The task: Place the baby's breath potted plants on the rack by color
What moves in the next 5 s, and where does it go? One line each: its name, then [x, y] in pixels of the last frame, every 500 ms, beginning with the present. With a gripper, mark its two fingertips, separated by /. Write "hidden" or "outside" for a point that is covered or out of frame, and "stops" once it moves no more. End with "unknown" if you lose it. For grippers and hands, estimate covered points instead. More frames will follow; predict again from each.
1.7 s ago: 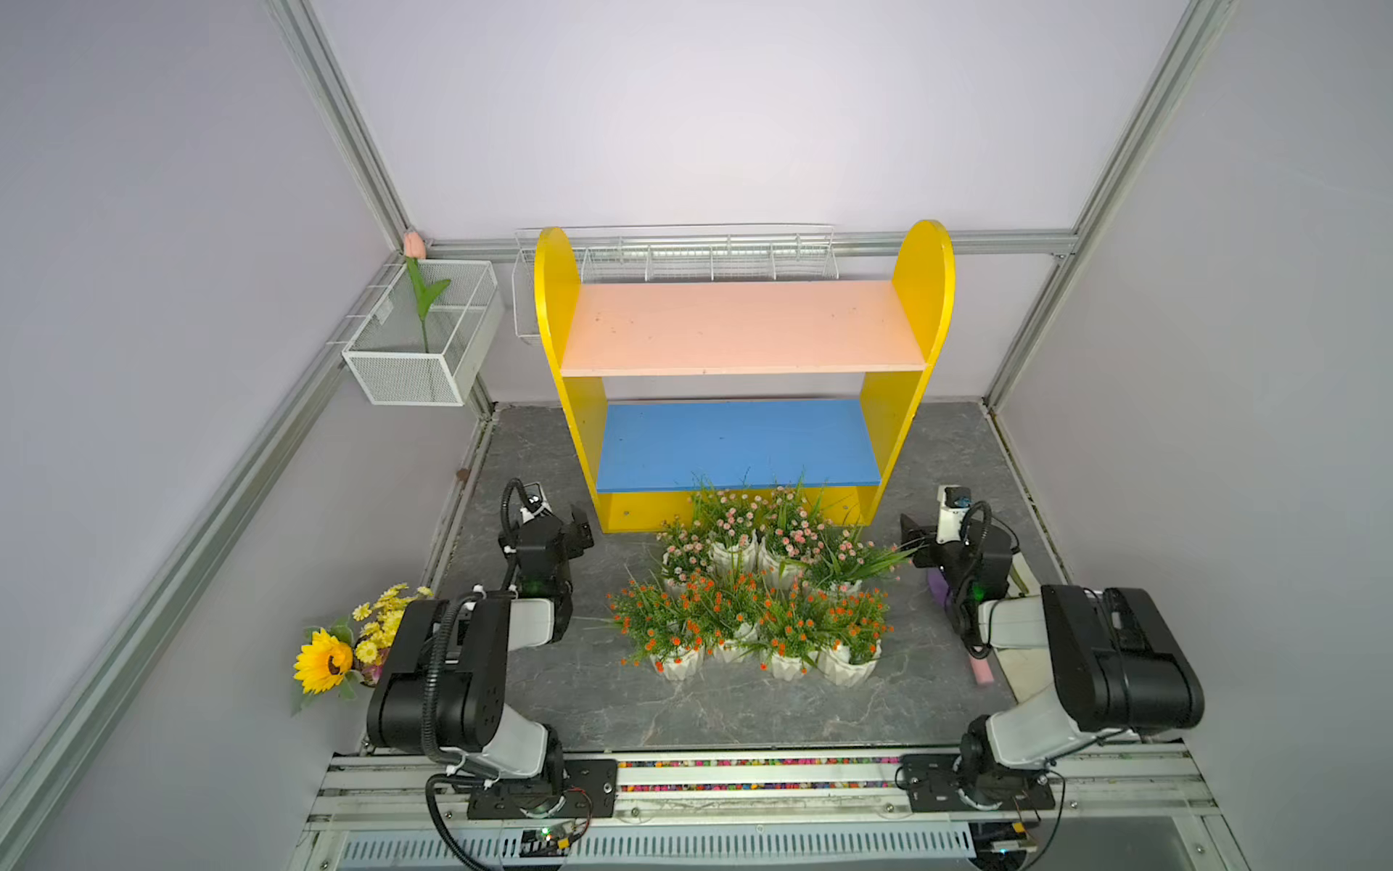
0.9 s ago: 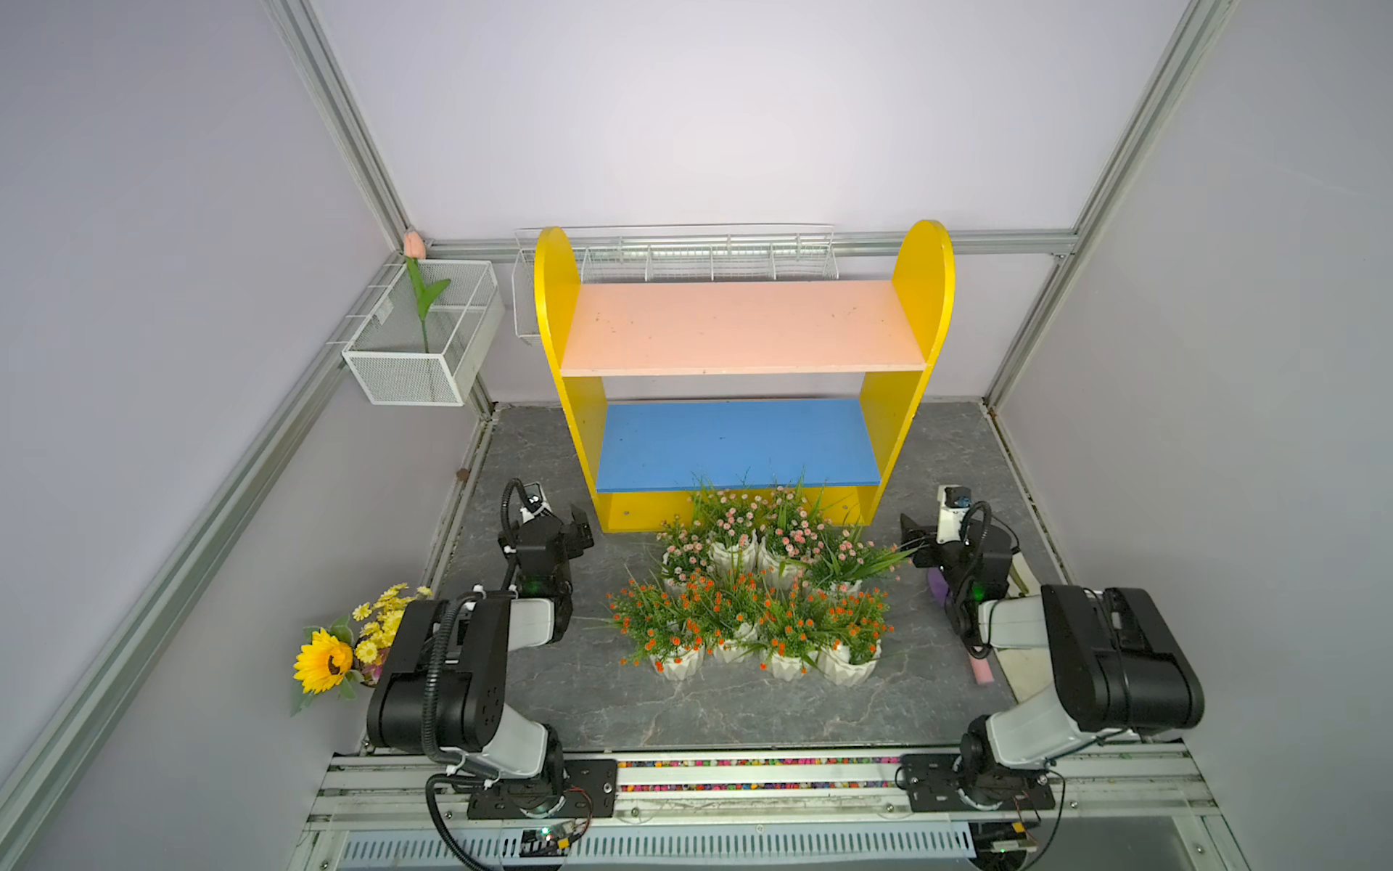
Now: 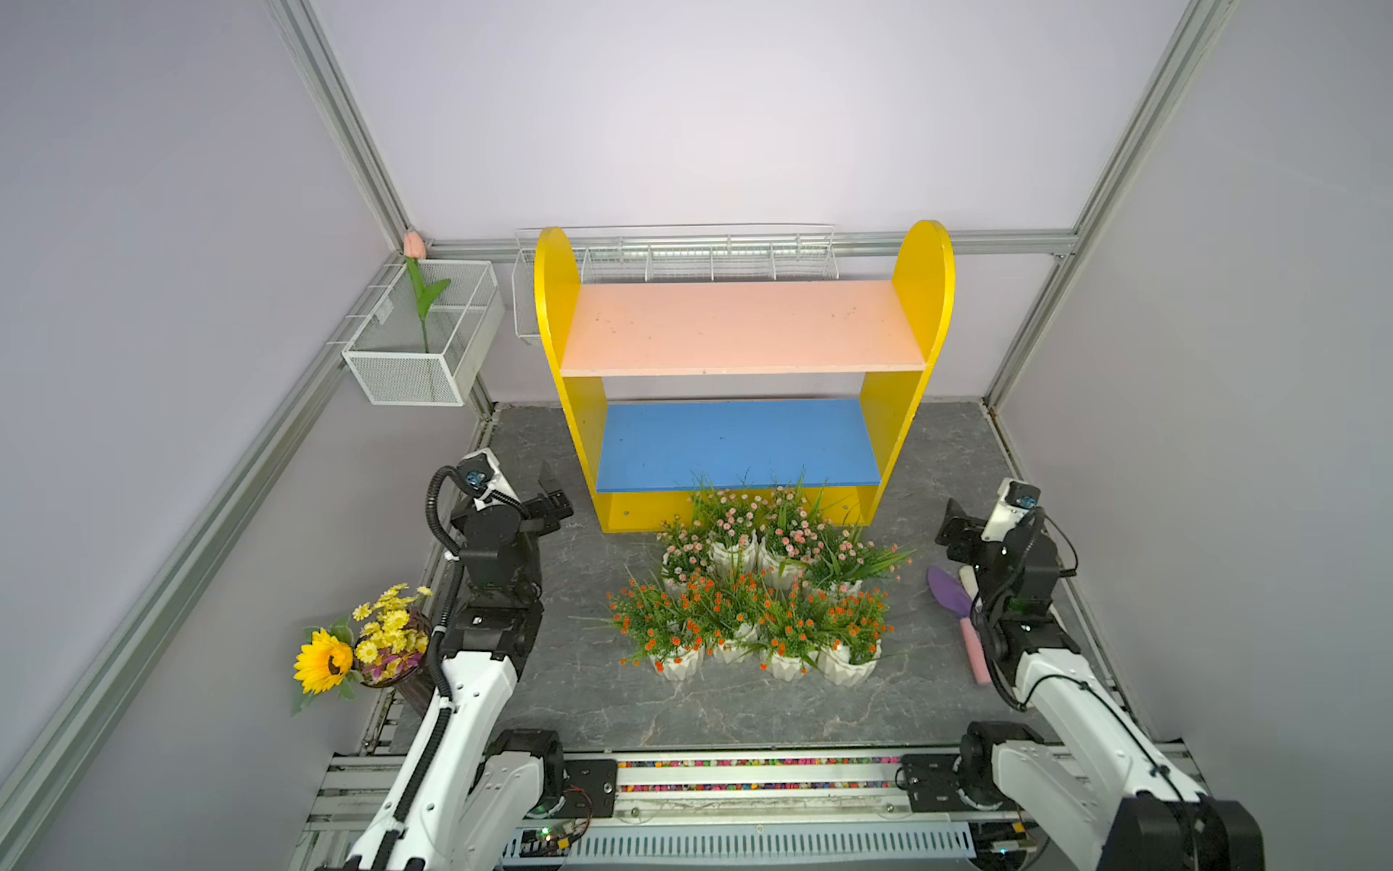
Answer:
orange-flowered plant in white pot: [851, 636] [851, 636] [851, 636] [851, 636] [850, 636] [849, 636] [847, 632] [866, 638] [874, 601] [874, 550] [841, 503]
robot's left gripper: [482, 489]/[544, 468] [532, 480]/[593, 471] [528, 471]/[589, 460] [533, 478]/[593, 466] [548, 479]/[605, 468] [589, 479]/[645, 479] [627, 481]/[684, 493] [638, 479]/[694, 494] [655, 488]/[709, 511] [682, 499]/[735, 531] [721, 496]/[773, 538]
robot's right gripper: [952, 500]/[1002, 513] [937, 552]/[990, 576] [896, 626]/[938, 639] [885, 642]/[915, 646] [872, 635]/[895, 637] [866, 634]/[882, 636] [870, 637]/[878, 637] [896, 646]/[902, 646] [904, 623]/[908, 623] [905, 550]/[909, 549] [867, 498]/[871, 497]

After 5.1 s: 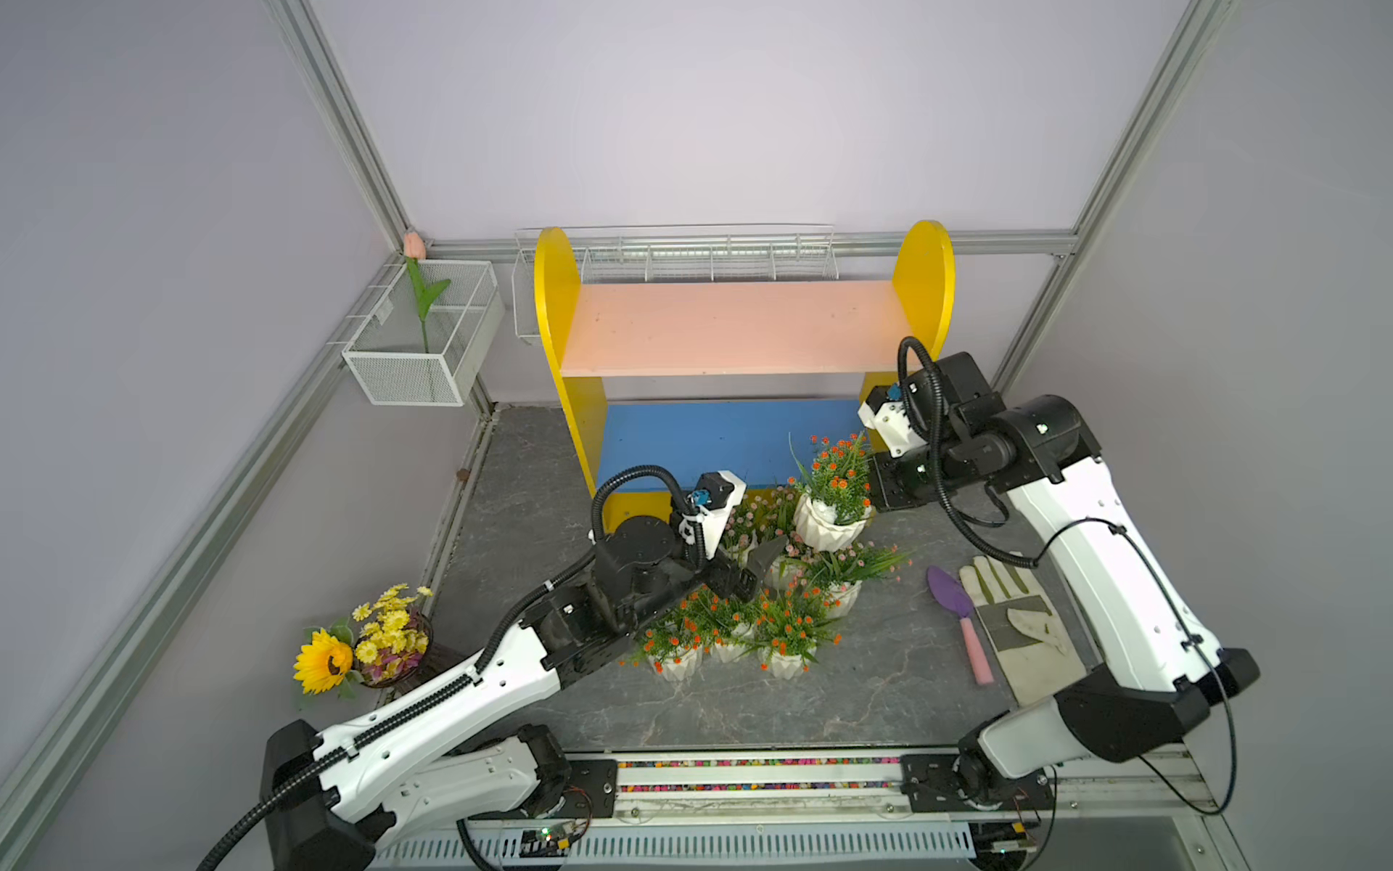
orange-flowered plant in white pot: [834, 494] [812, 481] [803, 485] [793, 490] [785, 495] [781, 500] [781, 505] [776, 487] [762, 429] [721, 334] [670, 268]
robot's left gripper: [730, 495]/[781, 538] [763, 499]/[811, 546] [763, 493]/[816, 534] [757, 487]/[814, 523] [749, 482]/[808, 512] [751, 484]/[807, 513] [756, 488]/[810, 520] [749, 493]/[801, 524] [724, 430]/[788, 459] [686, 356]/[758, 375] [642, 294]/[710, 301]
robot's right gripper: [862, 495]/[865, 494] [838, 481]/[842, 480] [821, 491]/[824, 490] [813, 489]/[816, 488] [799, 501]/[802, 500] [799, 502]/[802, 501] [802, 505]/[809, 503] [826, 486]/[839, 484] [877, 517]/[892, 517] [884, 539]/[899, 540] [893, 546]/[910, 546]

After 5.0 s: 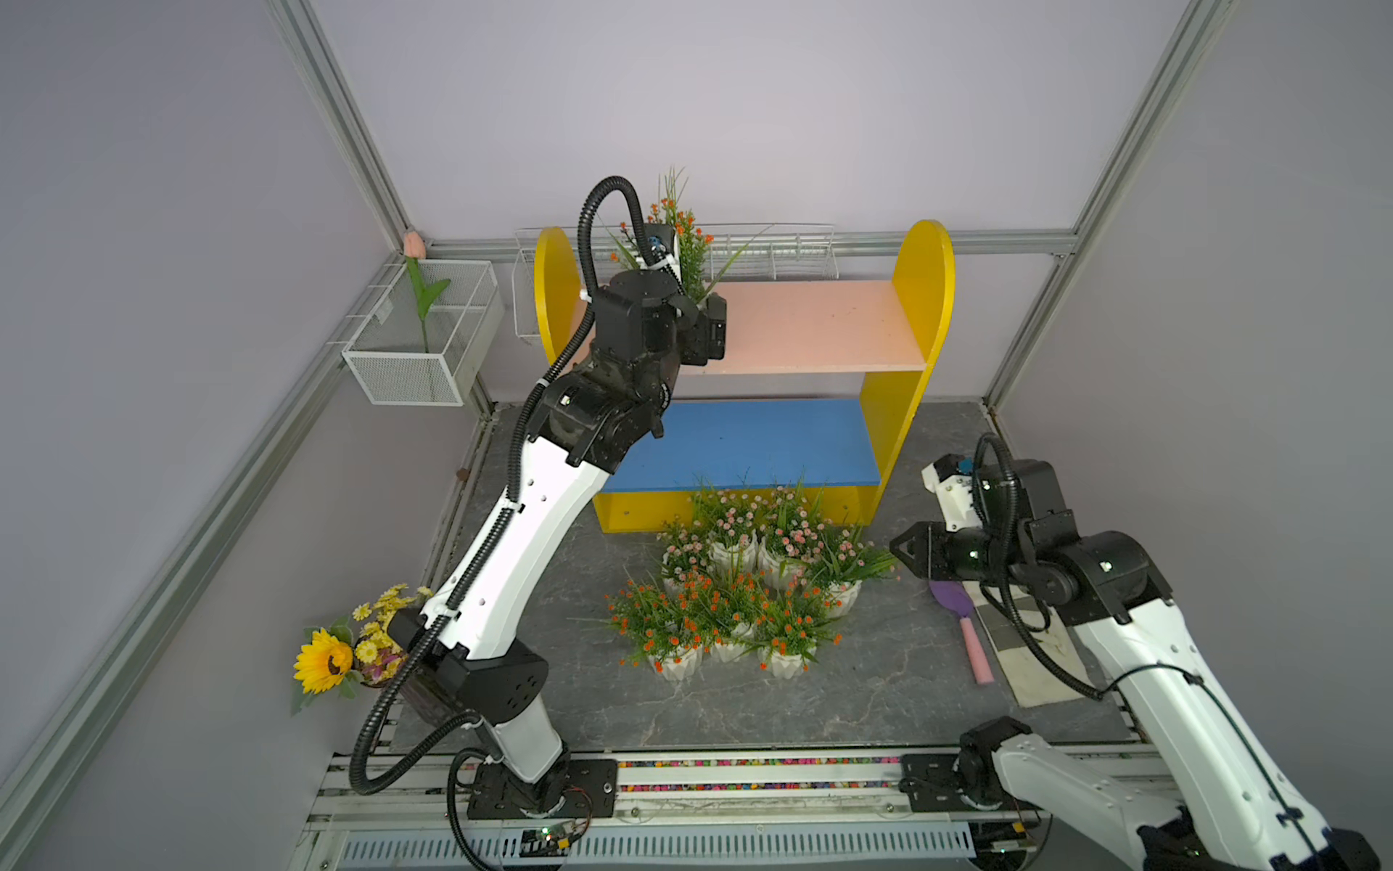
orange-flowered plant in white pot: [670, 268] [631, 263] [613, 267] [605, 270] stops
robot's left gripper: [642, 294]/[710, 301] [609, 289]/[674, 288] [583, 290]/[646, 283] [577, 290]/[639, 279] [578, 290]/[638, 278] [574, 294]/[638, 278] [573, 297]/[636, 280] [569, 299]/[635, 283] [587, 314]/[656, 305] [640, 396]/[709, 404] [666, 481]/[724, 497]
robot's right gripper: [893, 546]/[910, 546] [903, 552]/[920, 552] [906, 555]/[924, 555] [907, 554]/[926, 555] [905, 554]/[928, 555] [903, 555]/[931, 556] [900, 555]/[932, 557] [897, 555]/[934, 556] [897, 553]/[936, 555] [897, 585]/[930, 587] [863, 625]/[890, 626]

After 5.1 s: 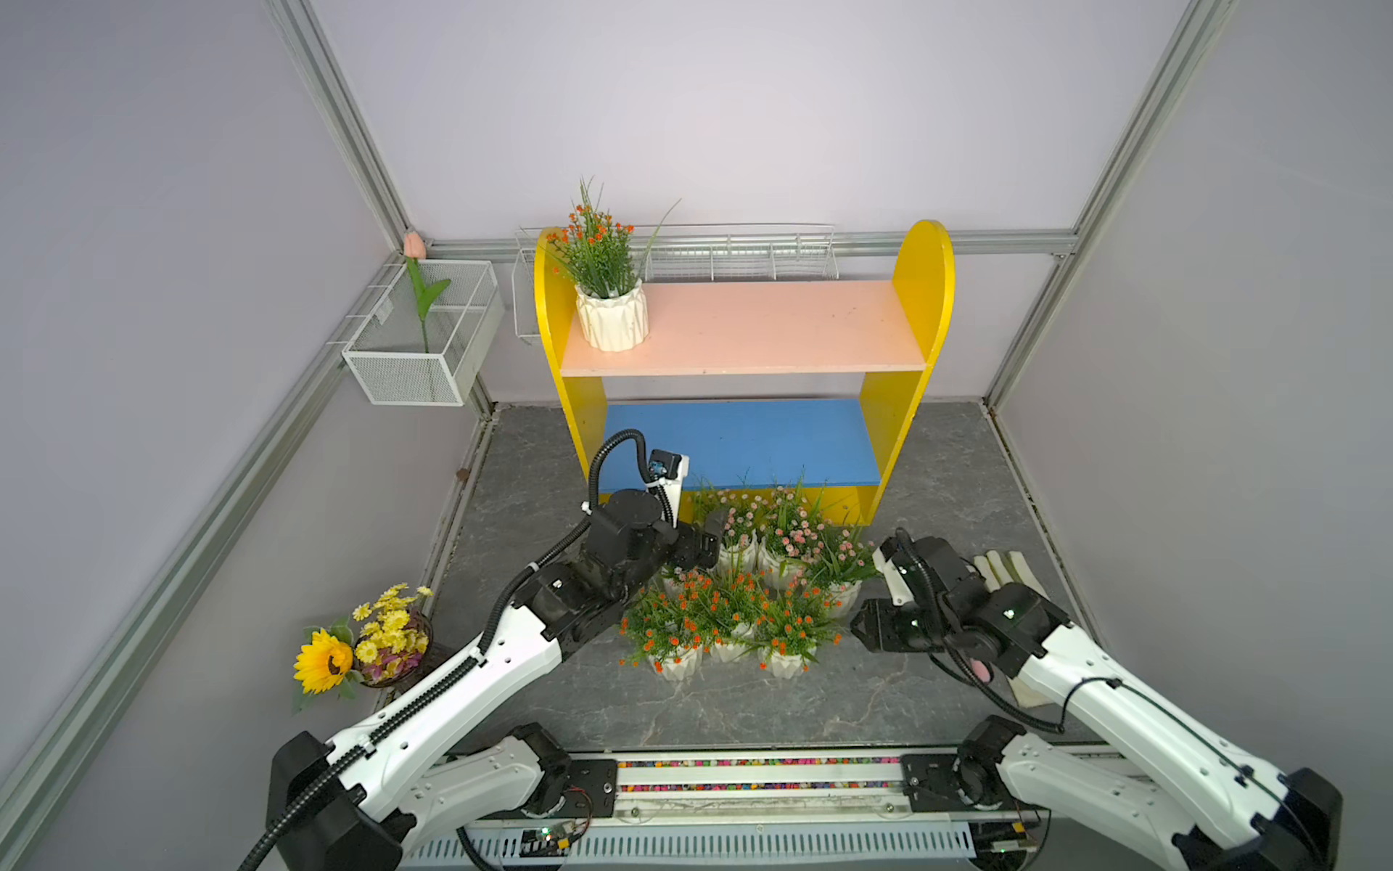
robot's right gripper: [854, 626]/[881, 626] [822, 625]/[842, 623] [811, 624]/[828, 622] [806, 626]/[819, 625] [814, 627]/[821, 626] [832, 604]/[839, 603] [849, 624]/[858, 623] [846, 648]/[857, 648] [828, 635]/[840, 634] [819, 636]/[831, 635] [817, 631]/[825, 630]

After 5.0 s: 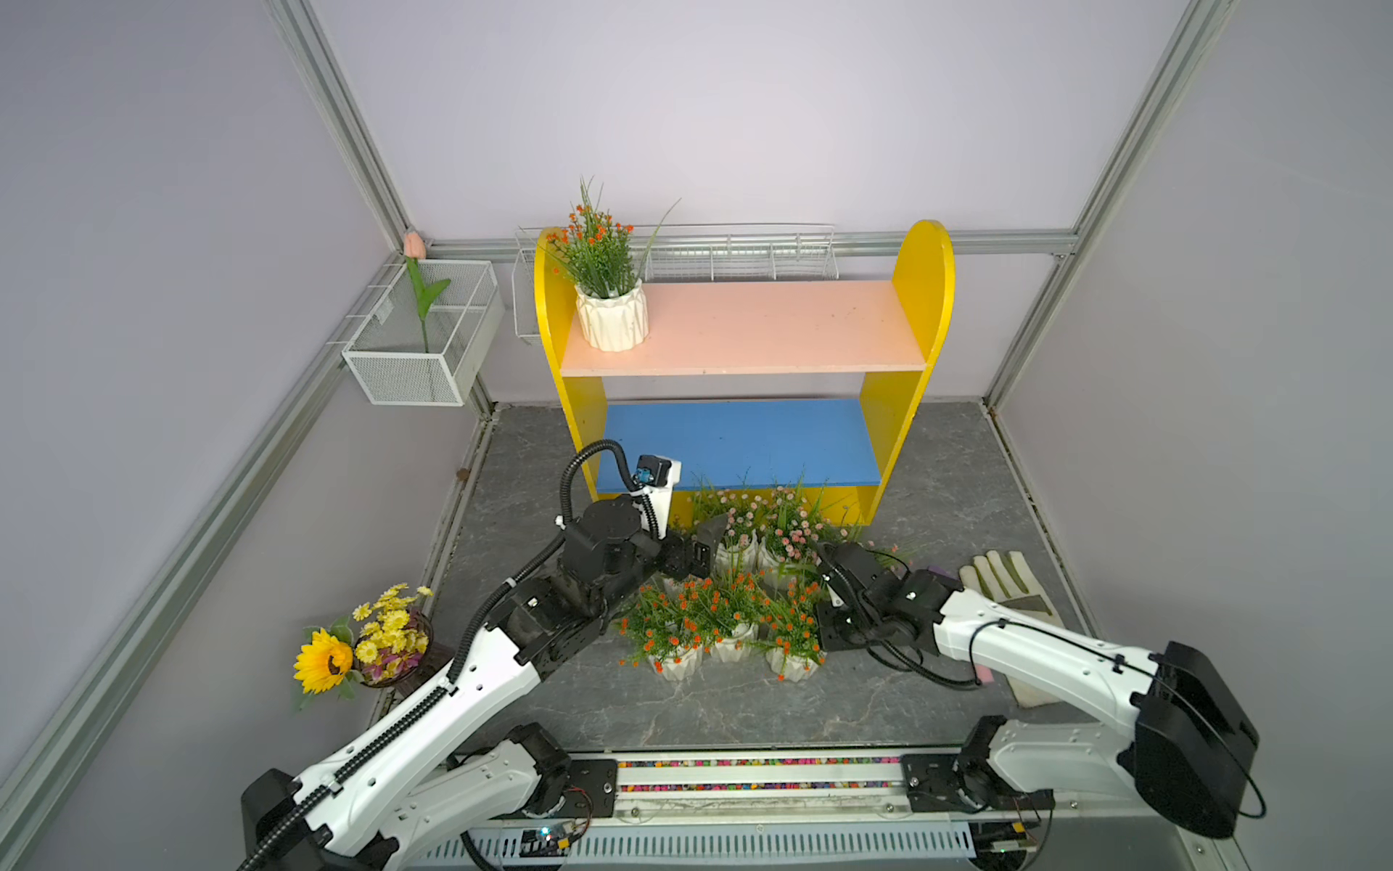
orange-flowered plant in white pot: [794, 631] [814, 609] [834, 586] [840, 564] [840, 560] [836, 562] stops
robot's left gripper: [667, 498]/[722, 518] [666, 499]/[722, 520] [681, 507]/[734, 536] [736, 537]/[783, 585] [779, 555]/[822, 609] [803, 544]/[847, 598] [814, 542]/[859, 594] [820, 542]/[865, 594] [821, 544]/[862, 593] [809, 547]/[850, 594] [792, 546]/[835, 592]
robot's right gripper: [817, 631]/[825, 630] [831, 632]/[835, 631] [863, 587]/[867, 586] [869, 562]/[873, 562] [863, 560]/[867, 559] [852, 561]/[856, 560] [852, 562]/[856, 561] [848, 566]/[852, 566] [848, 567]/[852, 566] [843, 561]/[851, 559] [867, 554]/[878, 552]

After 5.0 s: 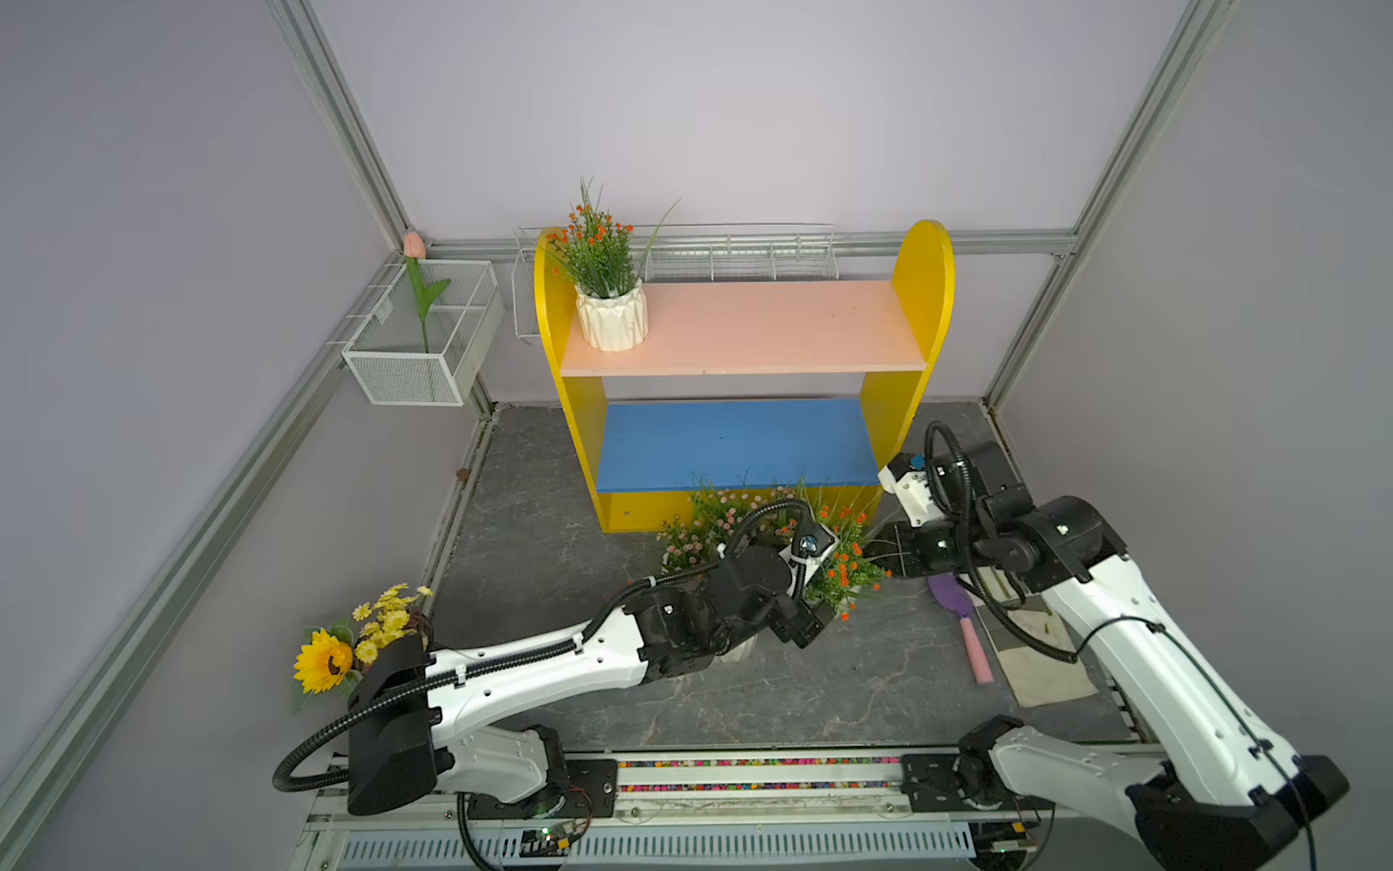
orange-flowered plant in white pot: [829, 568] [808, 503] [803, 412] [792, 337] [769, 287] [742, 256] [714, 255] [703, 261] stops
robot's left gripper: [792, 546]/[835, 592] [764, 486]/[816, 524] [751, 400]/[813, 429] [747, 326]/[812, 350] [715, 277]/[780, 290] [698, 277]/[761, 282] [671, 278]/[734, 276] [660, 283]/[722, 278] stops
robot's right gripper: [867, 554]/[878, 552] [891, 574]/[903, 574] [890, 586]/[902, 586] [892, 591]/[903, 591] [896, 595]/[907, 596] [900, 598]/[912, 599] stops

